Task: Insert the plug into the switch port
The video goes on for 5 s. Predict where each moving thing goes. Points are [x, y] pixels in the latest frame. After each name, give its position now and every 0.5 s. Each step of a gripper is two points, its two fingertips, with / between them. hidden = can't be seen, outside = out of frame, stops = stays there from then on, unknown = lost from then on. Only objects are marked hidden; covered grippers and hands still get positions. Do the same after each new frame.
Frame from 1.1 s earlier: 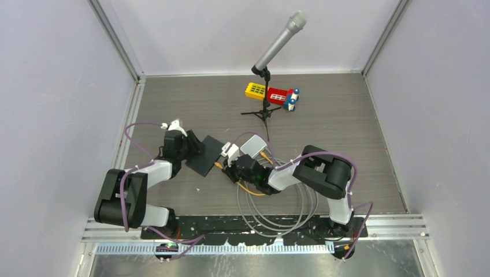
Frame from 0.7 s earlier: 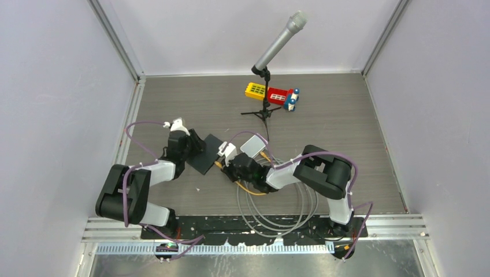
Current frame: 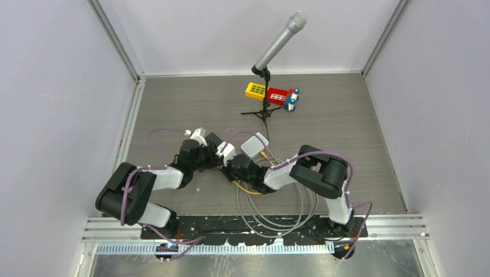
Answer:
robot's left gripper: [221, 158]/[227, 156] [212, 149]/[224, 145] [195, 156]/[209, 150] [200, 157]/[211, 152] [205, 154]/[215, 151] [207, 152]/[216, 149] [207, 151]/[216, 149] [207, 151]/[216, 149] [205, 149]/[213, 147] [203, 148]/[212, 146] [200, 153]/[213, 149]
robot's right gripper: [221, 167]/[221, 167] [228, 169]/[228, 169] [232, 170]/[232, 170] [232, 171]/[232, 171] [234, 171]/[234, 171] [234, 170]/[234, 170] [234, 170]/[234, 170] [233, 171]/[233, 171] [230, 171]/[230, 171] stops

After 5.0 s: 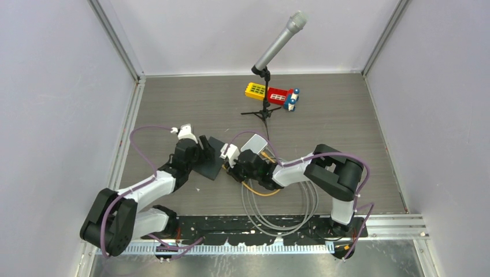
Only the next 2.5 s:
robot's left gripper: [200, 153]/[214, 149] [197, 156]/[215, 151] [188, 152]/[208, 147] [188, 166]/[208, 164] [191, 165]/[211, 165] [192, 165]/[212, 165]
robot's right gripper: [227, 173]/[229, 171] [227, 180]/[230, 174] [230, 175]/[237, 165] [283, 158]/[300, 153] [296, 161]/[314, 158] [291, 165]/[309, 161]

